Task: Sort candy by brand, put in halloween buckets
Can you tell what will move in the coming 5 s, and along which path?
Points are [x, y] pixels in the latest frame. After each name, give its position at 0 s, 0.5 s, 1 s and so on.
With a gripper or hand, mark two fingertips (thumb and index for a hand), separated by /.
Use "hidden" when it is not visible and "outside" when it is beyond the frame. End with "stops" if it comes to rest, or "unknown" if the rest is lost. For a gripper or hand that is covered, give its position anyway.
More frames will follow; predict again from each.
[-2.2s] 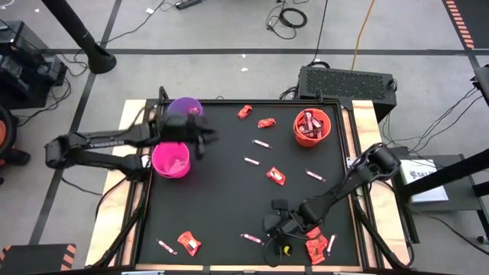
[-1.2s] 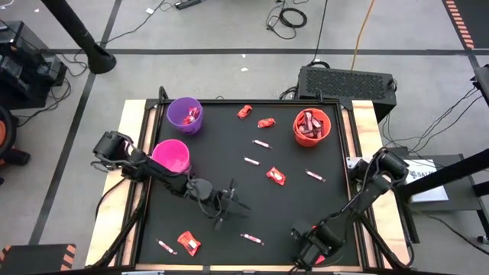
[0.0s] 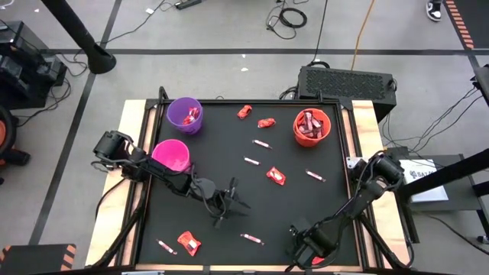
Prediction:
red candy packet: [316, 256] hidden hidden [261, 231] [260, 230] [259, 229] [259, 227] [260, 222] [254, 198] [241, 156] [219, 119]
left gripper: [248, 215]/[251, 208] [248, 215]/[251, 208] [247, 218]/[251, 211] [246, 223]/[252, 215] [248, 226]/[254, 218] [250, 227]/[255, 220] [252, 224]/[256, 219] [256, 218]/[258, 216] [252, 195]/[253, 193] [238, 153]/[238, 150] [217, 119]/[217, 115]
right gripper: [313, 259]/[312, 252] [301, 252]/[300, 247] [286, 245]/[286, 241] [269, 237]/[269, 234] [261, 234]/[262, 230] [261, 232]/[261, 229] [260, 232]/[261, 225] [261, 233]/[263, 218] [267, 231]/[267, 219] [270, 227]/[268, 215] [272, 223]/[269, 209]

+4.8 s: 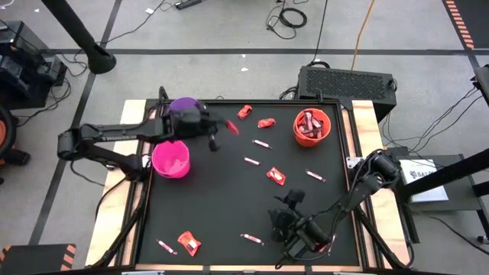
red candy packet: [231, 128] [201, 107] hidden [183, 118] [183, 118] hidden [184, 116] stops
left gripper: [228, 125]/[228, 122] [199, 108]/[201, 105] [186, 119]/[190, 115] [184, 121]/[193, 106] [184, 123]/[195, 102] [203, 125]/[207, 111] [228, 148]/[228, 140] [234, 163]/[235, 156] [234, 169]/[235, 161] [239, 178]/[241, 170] [242, 181]/[243, 174]
right gripper: [271, 225]/[268, 212] [274, 222]/[271, 205] [273, 222]/[270, 204] [272, 221]/[270, 203] [271, 219]/[269, 202] [273, 217]/[271, 204] [276, 209]/[274, 197] [272, 197]/[272, 186] [283, 187]/[287, 173] stops

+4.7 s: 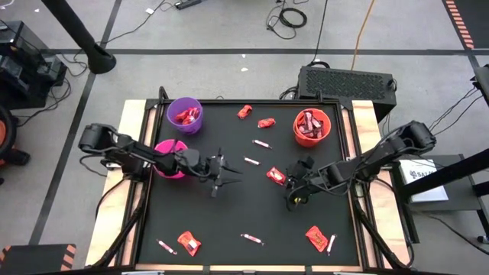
red candy packet with white label: [276, 176] [275, 176] [274, 177] [270, 185] [259, 202] [256, 208] [253, 212] [253, 213] [253, 214] [253, 213] [253, 207]
left gripper: [241, 181]/[243, 173] [243, 181]/[243, 174] [244, 182]/[244, 174] [242, 185]/[243, 178] [235, 202]/[239, 195] [240, 213]/[243, 204] [244, 220]/[247, 212] [247, 217]/[250, 212] [250, 215]/[253, 212] [250, 213]/[252, 211] [250, 208]/[252, 205]
right gripper: [283, 186]/[287, 172] [280, 184]/[283, 173] [277, 182]/[279, 175] [273, 187]/[274, 184] [264, 205]/[265, 202] [261, 211]/[261, 208] [258, 215]/[259, 212] [258, 216]/[259, 213] [258, 216]/[259, 213] [257, 218]/[259, 211] [256, 215]/[258, 205]

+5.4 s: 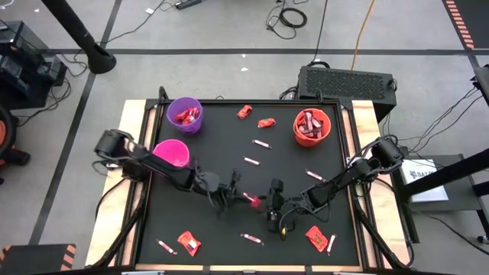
red candy packet with white label: [253, 201] [216, 172] [193, 127] [187, 116] stops
left gripper: [250, 202]/[251, 199] [215, 173]/[215, 171] [191, 130]/[191, 127] [188, 119]/[187, 116] [186, 118]/[186, 114] [184, 123]/[189, 113] [192, 136]/[195, 126] [201, 149]/[201, 140] [206, 162]/[204, 153] [205, 170]/[203, 162] [205, 169]/[203, 161]
right gripper: [256, 212]/[258, 197] [253, 210]/[255, 195] [250, 200]/[253, 185] [247, 189]/[251, 174] [245, 183]/[248, 168] [245, 180]/[248, 165] [244, 163]/[246, 149] [242, 145]/[243, 131] [247, 131]/[246, 119] [261, 127]/[261, 116] [261, 127]/[261, 117]

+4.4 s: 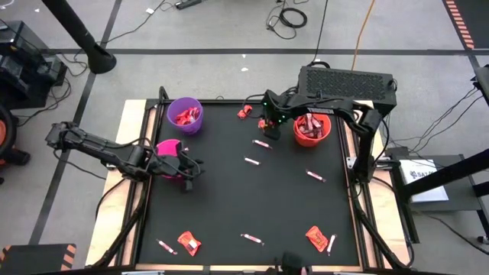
small red candy packet: [266, 123] [265, 122] [264, 121] [262, 122] [260, 123] [244, 114] [215, 116] [192, 106] [190, 105] [192, 105] [188, 114]
left gripper: [205, 170]/[203, 162] [205, 170]/[203, 161] [205, 169]/[203, 160] [205, 169]/[203, 160] [205, 170]/[203, 161] [205, 170]/[203, 161] [205, 170]/[203, 161] [195, 162]/[199, 151] [181, 137]/[179, 127] [179, 128]/[176, 119] [183, 130]/[180, 121]
right gripper: [261, 128]/[261, 116] [261, 127]/[261, 116] [261, 126]/[262, 117] [261, 124]/[261, 119] [259, 123]/[260, 119] [247, 115]/[247, 112] [218, 118]/[218, 114] [196, 110]/[196, 107] [193, 110]/[194, 107] [193, 109]/[195, 104] [197, 113]/[200, 104]
human hand: outside outside [290, 273]/[297, 267] [288, 273]/[296, 259] [289, 273]/[296, 264] [283, 273]/[289, 267] outside outside outside [204, 273]/[210, 269] [213, 273]/[219, 268]

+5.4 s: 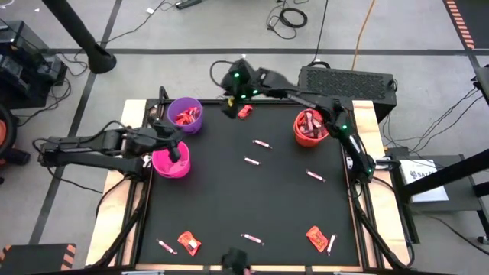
small red candy packet: [244, 112] [244, 112] [244, 112] hidden [246, 110] [247, 110] [248, 109] [248, 109] [224, 109] [201, 109] [189, 111]
left gripper: [188, 135]/[184, 128] [224, 131]/[222, 122] [249, 117]/[251, 109] [248, 115]/[254, 107] [245, 114]/[251, 107] [246, 113]/[250, 107] [246, 113]/[250, 108] [247, 112]/[250, 108] [223, 113]/[226, 109] [199, 113]/[202, 109] [185, 116]/[193, 109]
right gripper: [222, 105]/[224, 96] [241, 112]/[241, 99] [250, 116]/[250, 103] [274, 123]/[276, 109] [289, 141]/[290, 128] [287, 145]/[288, 132] [286, 149]/[287, 136] [284, 153]/[286, 140] [281, 156]/[282, 143] [277, 159]/[278, 146] [275, 160]/[276, 147]

